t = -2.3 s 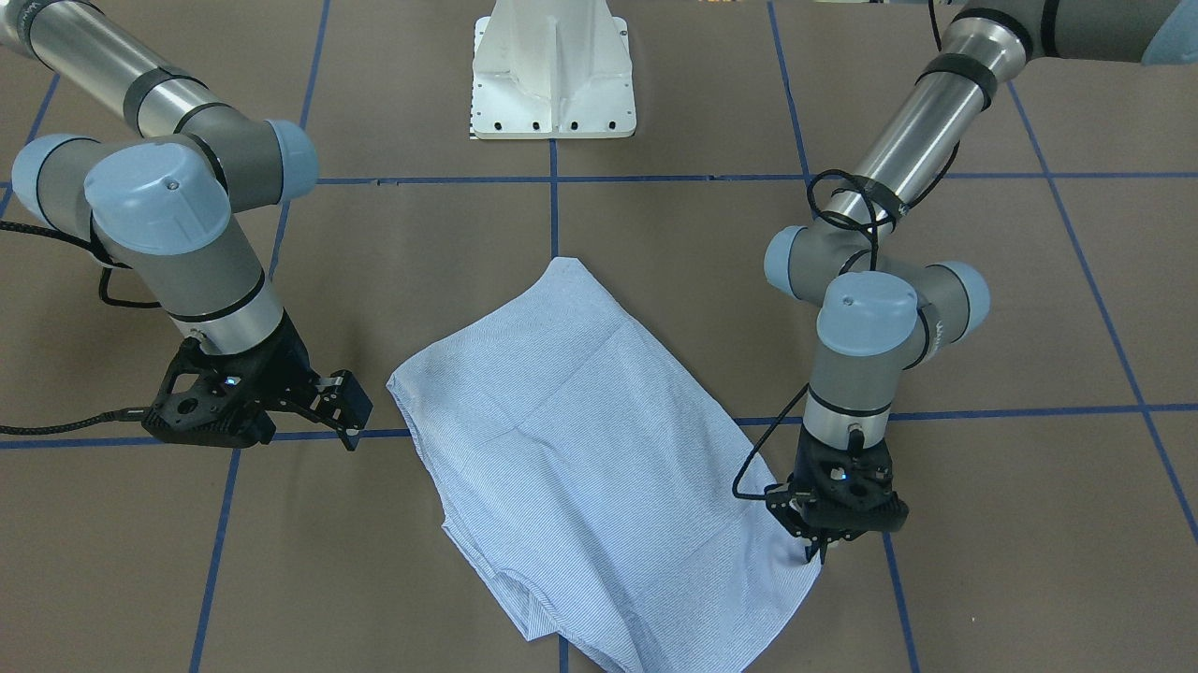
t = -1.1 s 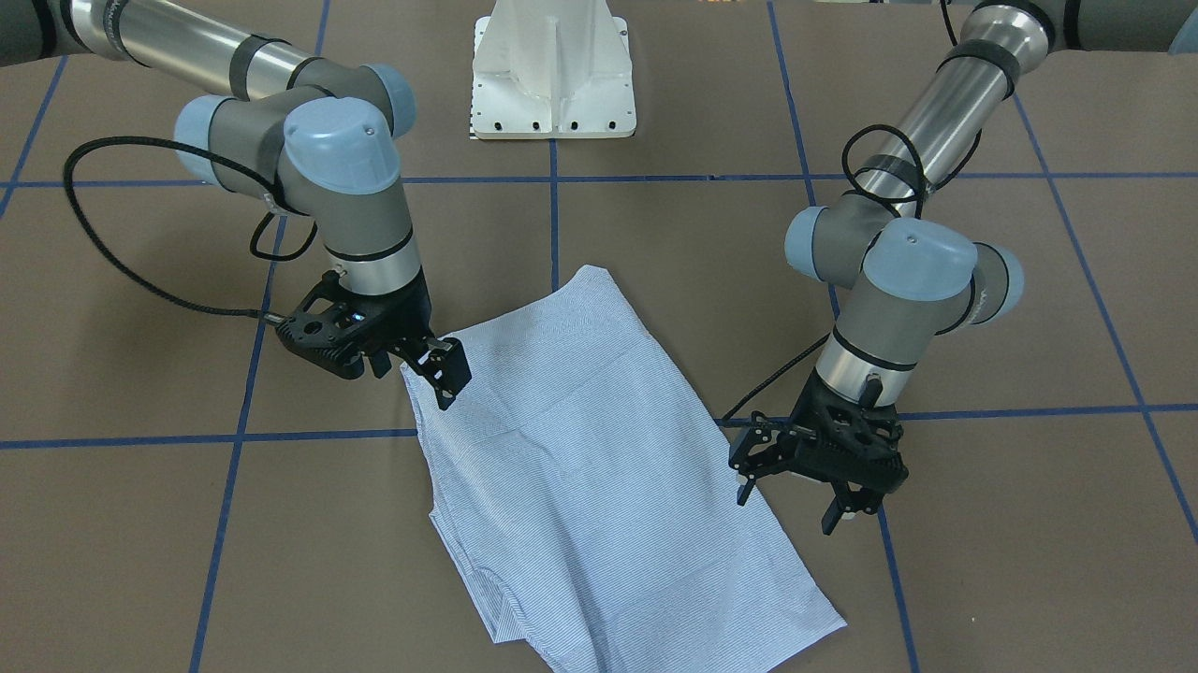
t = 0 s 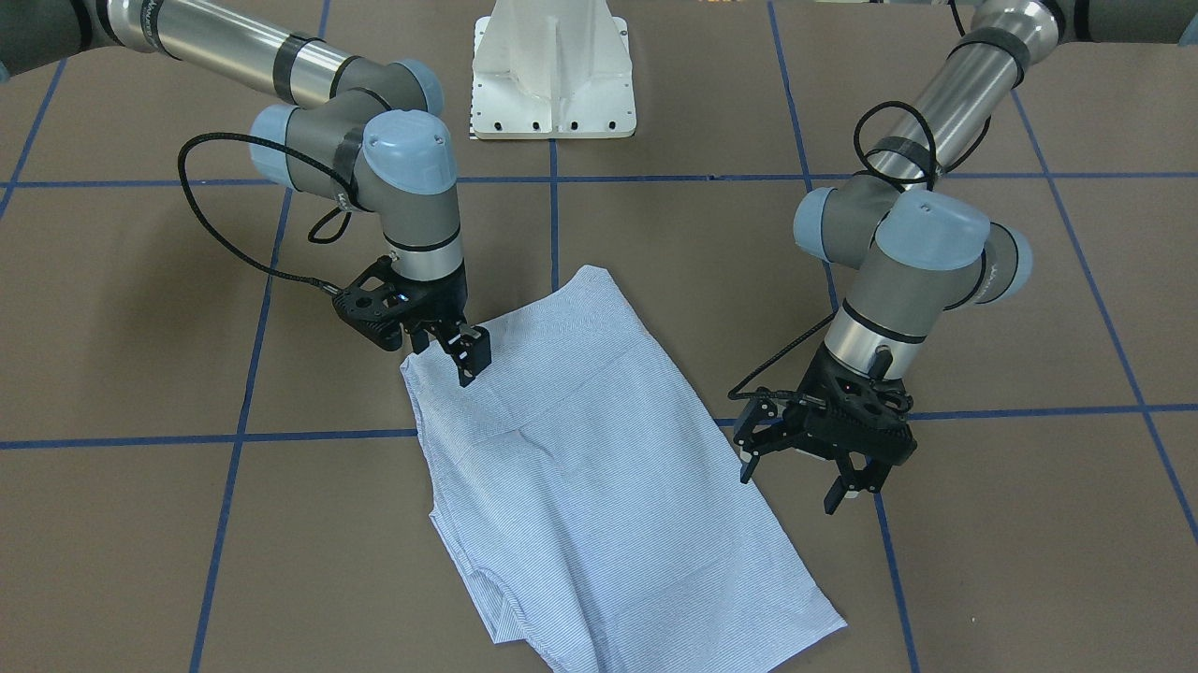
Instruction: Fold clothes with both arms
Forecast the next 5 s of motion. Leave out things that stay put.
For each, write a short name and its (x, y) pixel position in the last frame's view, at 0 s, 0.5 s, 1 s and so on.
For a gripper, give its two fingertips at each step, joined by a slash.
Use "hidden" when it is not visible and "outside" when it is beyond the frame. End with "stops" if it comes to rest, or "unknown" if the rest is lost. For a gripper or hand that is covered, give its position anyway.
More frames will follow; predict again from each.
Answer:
light blue striped shirt: (610, 497) (610, 497) (610, 497) (610, 497) (610, 497) (605, 489) (592, 470) (581, 455) (582, 459) stops
robot's left gripper: (823, 508)/(746, 480) (823, 508)/(745, 480) (824, 508)/(746, 480) (827, 508)/(750, 480) (829, 506)/(752, 479) (822, 502)/(745, 473) (800, 447)/(729, 416) (785, 393)/(719, 361) stops
robot's right gripper: (467, 384)/(423, 354) (464, 385)/(422, 356) (469, 381)/(428, 353) (470, 380)/(435, 355) (459, 371)/(454, 367) (468, 356)/(467, 356) (476, 282)/(476, 281) (474, 251)/(474, 251) (446, 315)/(445, 315) (450, 354)/(406, 341) (442, 354)/(385, 337)

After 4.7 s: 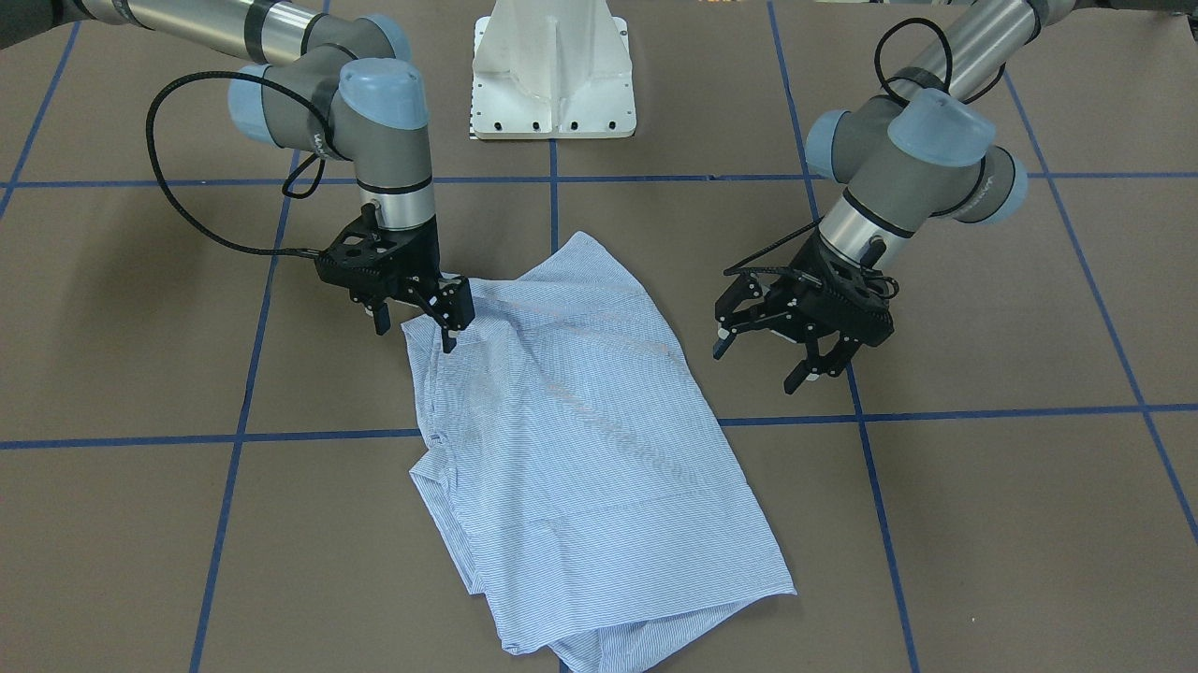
light blue striped shirt: (584, 466) (584, 466) (584, 466) (584, 466) (580, 458) (574, 444) (569, 434) (569, 434) (569, 434) (569, 434) (563, 420)
robot's left gripper: (783, 390)/(717, 358) (781, 390)/(715, 357) (780, 390)/(714, 358) (779, 390)/(714, 358) (780, 390)/(714, 357) (755, 369)/(691, 338) (698, 278)/(643, 252) (674, 233)/(623, 217) (651, 239)/(603, 226) (649, 243)/(602, 231) (636, 243)/(608, 236)
robot's right gripper: (446, 353)/(389, 338) (444, 354)/(391, 338) (441, 351)/(398, 337) (433, 349)/(405, 339) (424, 341)/(423, 340) (444, 288)/(443, 288) (452, 268)/(451, 268) stops

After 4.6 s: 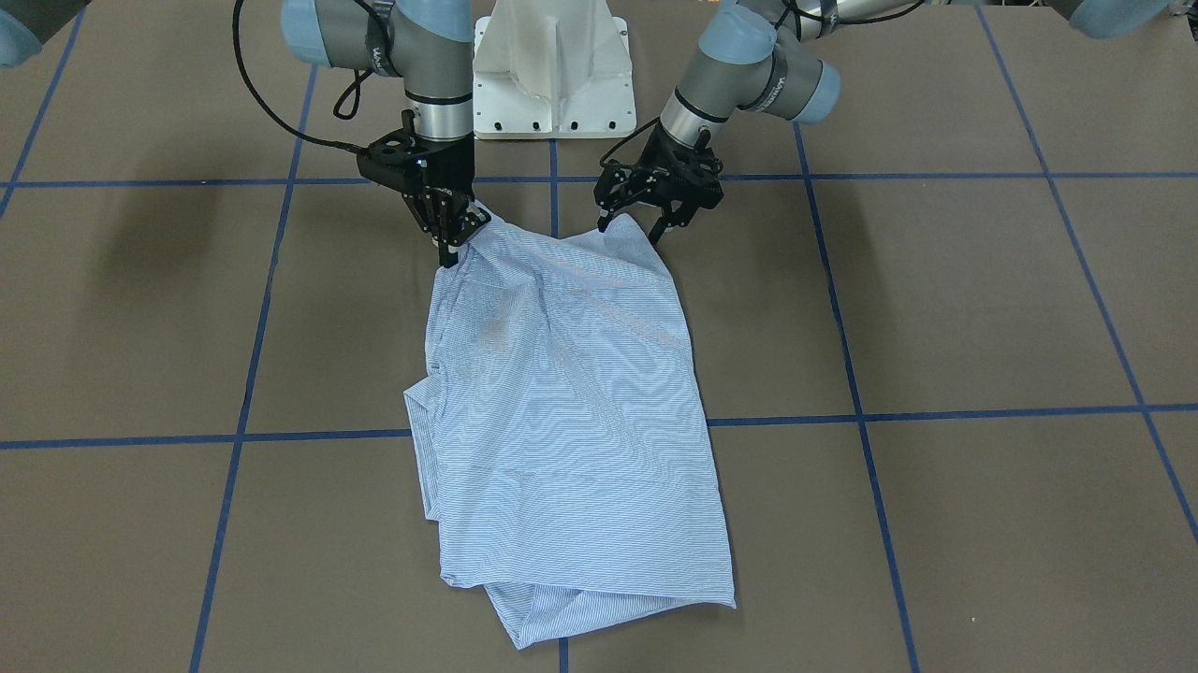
light blue striped shirt: (569, 434) (561, 417) (553, 378) (546, 298) (551, 320) (557, 341) (558, 358) (558, 374) (560, 382) stops
robot's left gripper: (649, 243)/(602, 231) (632, 242)/(611, 237) (621, 205)/(620, 205) (624, 101)/(624, 100) (612, 131)/(611, 130) (648, 262)/(647, 262) (659, 352)/(658, 351) (677, 395)/(664, 393) (733, 401)/(673, 382) (863, 350)/(784, 319) (1113, 329)/(1017, 292)
robot's right gripper: (449, 269)/(448, 269) (448, 268)/(448, 267) (445, 218)/(444, 218) (430, 144)/(429, 144) (408, 174)/(408, 174) (433, 285)/(433, 285) (461, 400)/(461, 400) (469, 442)/(462, 438) (484, 448)/(426, 426) (292, 383)/(207, 365) outside

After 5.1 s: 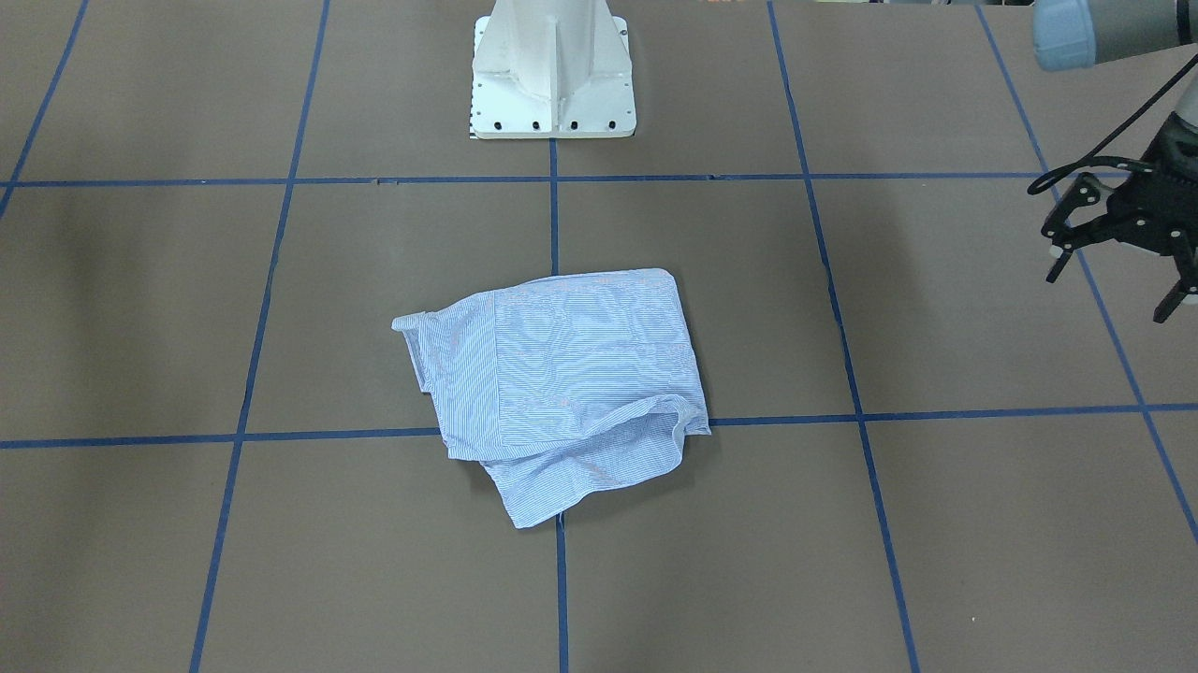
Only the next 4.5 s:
robot's left gripper: (1152, 318)/(1054, 282) (1189, 321)/(1095, 289) outside outside outside stops

